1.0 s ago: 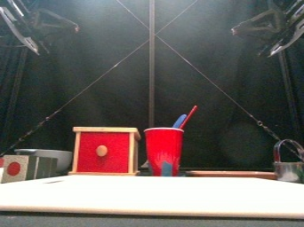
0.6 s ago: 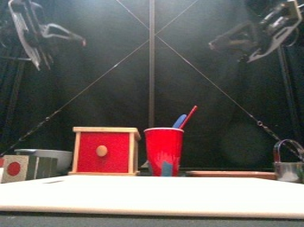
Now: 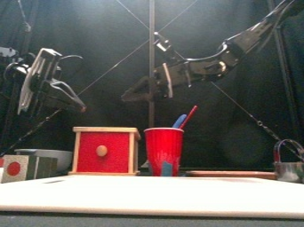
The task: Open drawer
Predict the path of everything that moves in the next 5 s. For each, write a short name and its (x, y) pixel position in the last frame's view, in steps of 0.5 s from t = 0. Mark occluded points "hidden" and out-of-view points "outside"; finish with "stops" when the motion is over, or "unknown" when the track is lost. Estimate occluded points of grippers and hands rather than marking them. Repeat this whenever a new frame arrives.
robot's left gripper: (69, 103) (81, 117) (87, 131) (93, 145) (98, 144) (93, 144) (80, 143) (83, 140) (79, 129) (67, 128) (51, 65)
robot's right gripper: (132, 92) (114, 112) (112, 124) (111, 124) (110, 124) (111, 126) (111, 125) (111, 125) (110, 125) (110, 125) (108, 82)

